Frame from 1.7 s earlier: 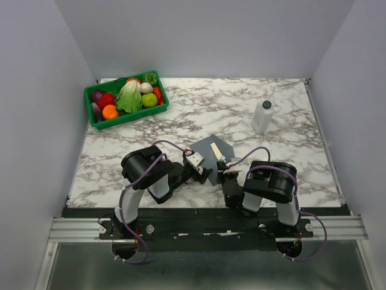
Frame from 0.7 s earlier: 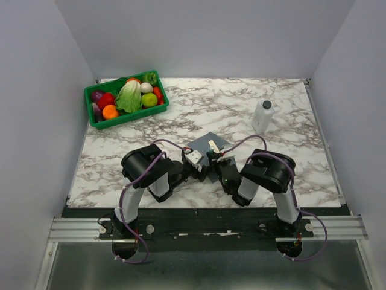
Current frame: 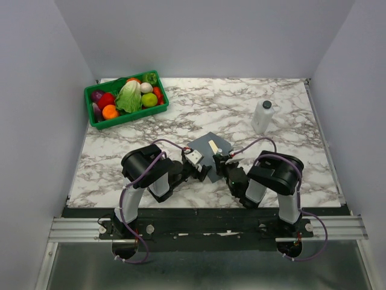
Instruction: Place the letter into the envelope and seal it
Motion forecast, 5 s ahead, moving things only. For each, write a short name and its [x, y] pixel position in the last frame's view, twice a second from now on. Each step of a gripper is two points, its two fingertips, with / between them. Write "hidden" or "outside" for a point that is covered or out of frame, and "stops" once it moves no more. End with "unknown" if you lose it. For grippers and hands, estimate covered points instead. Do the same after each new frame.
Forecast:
green and white glue stick: [220, 153] [228, 151] [236, 150] [243, 149] [238, 151] [231, 154] [226, 164] stops
robot's left gripper: [197, 157]/[210, 168] [198, 157]/[210, 168] [200, 159]/[211, 171] [200, 160]/[211, 172] [200, 160]/[211, 172] [200, 160]/[211, 172] [200, 160]/[211, 172] [197, 162]/[207, 172] [210, 154]/[210, 154] [215, 158]/[215, 158] [215, 162]/[215, 162]
robot's right gripper: [218, 156]/[218, 156] [227, 144]/[227, 144] [240, 133]/[240, 133] [244, 147]/[244, 147] [243, 150]/[243, 150] [229, 153]/[229, 153] [224, 164]/[224, 164] stops

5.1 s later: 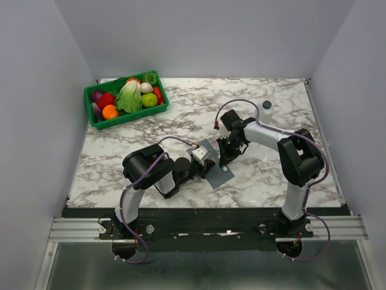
robot's left gripper: [215, 162]/[215, 162] [207, 151]/[207, 151] [209, 152]/[209, 152] [215, 161]/[215, 161] [218, 165]/[218, 165] [210, 160]/[210, 160] [217, 165]/[217, 165] [207, 152]/[207, 152] [208, 149]/[208, 149] [208, 144]/[208, 144] [209, 147]/[209, 147]

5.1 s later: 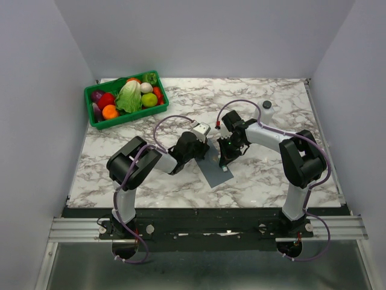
green and white glue stick: [224, 166] [224, 166] [224, 166] [224, 166] [224, 166] [225, 166] [224, 167] [223, 172] [220, 174] [218, 175] [216, 176]
robot's left gripper: [209, 147]/[209, 147] [211, 149]/[211, 149] [212, 156]/[212, 156] [212, 162]/[212, 162] [215, 166]/[215, 166] [219, 169]/[219, 169] [212, 159]/[219, 163] [204, 147]/[220, 153] [205, 161]/[220, 167] [195, 152]/[209, 156] [206, 156]/[217, 160]
robot's right gripper: [223, 165]/[223, 165] [223, 165]/[223, 165] [223, 165]/[223, 165] [223, 165]/[223, 165] [223, 165]/[223, 165] [223, 165]/[223, 165] [227, 154]/[227, 154] [226, 166]/[226, 166] [217, 172]/[217, 172] [211, 174]/[211, 174] [214, 175]/[214, 175]

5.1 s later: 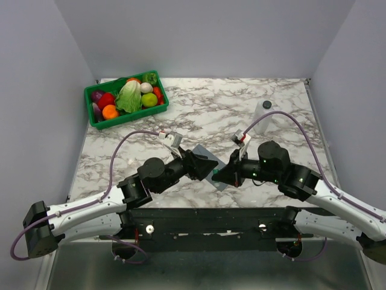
green and white glue stick: [215, 176] [216, 182] [216, 173] [216, 163] [221, 175] [223, 181] [223, 181] hidden hidden [221, 164] [226, 139]
robot's left gripper: [208, 157]/[218, 162] [222, 168]/[223, 170] [221, 157]/[223, 159] [208, 135]/[225, 139] [227, 158]/[230, 166] [232, 165]/[233, 170] [231, 148]/[233, 151] [215, 116]/[235, 126] [230, 143]/[232, 150] [231, 147]/[232, 150] [211, 101]/[233, 110]
robot's right gripper: [214, 176]/[214, 176] [214, 183]/[214, 183] [215, 170]/[215, 170] [218, 152]/[218, 152] [220, 175]/[220, 175] [221, 178]/[221, 178] [220, 162]/[220, 162] [218, 141]/[218, 141] [219, 162]/[219, 162] [219, 161]/[219, 161] [224, 123]/[224, 123]

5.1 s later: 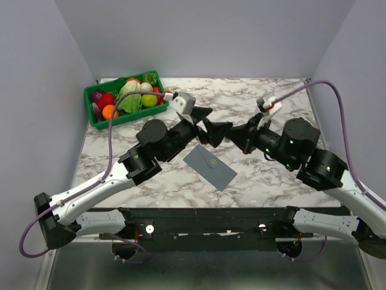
green and white glue stick: [227, 134] [227, 155] [222, 160] [220, 157] [221, 140] [220, 141] [222, 160] [223, 163] [223, 164] [223, 161] [220, 141]
robot's left gripper: [213, 108]/[232, 121] [222, 135]/[224, 148] [225, 145]/[224, 152] [227, 148]/[227, 152] [216, 113]/[220, 115] [201, 111]/[218, 126] [225, 135]/[229, 151] [226, 138]/[229, 153] [230, 144]/[232, 154] [231, 149]/[232, 153] [221, 110]/[224, 111]
robot's right gripper: [227, 130]/[227, 130] [225, 155]/[225, 155] [219, 160]/[219, 160] [218, 161]/[218, 161] [215, 127]/[215, 127] [220, 141]/[220, 141] [221, 161]/[221, 161] [221, 162]/[221, 162] [221, 162]/[221, 162] [221, 163]/[221, 163] [218, 123]/[218, 123]

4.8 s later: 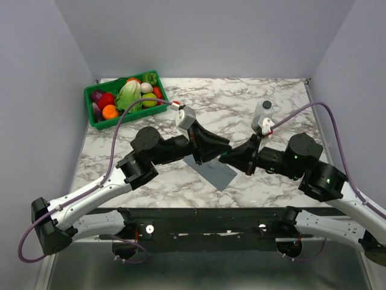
green and white glue stick: [223, 156] [217, 118] [199, 142] [181, 151] [176, 153] [175, 156] [175, 157] [176, 157] [177, 159] [176, 163] [174, 166]
robot's left gripper: [229, 140]/[231, 144] [194, 90]/[219, 91] [162, 136]/[182, 135] [157, 151]/[174, 148] stops
robot's right gripper: [221, 153]/[221, 153] [218, 111]/[218, 111] [198, 143]/[198, 143] [180, 153]/[180, 153] [173, 154]/[173, 154] [173, 157]/[173, 157] [174, 159]/[174, 159] [175, 157]/[175, 157] [176, 157]/[176, 157] [175, 163]/[175, 163] [173, 168]/[173, 168]

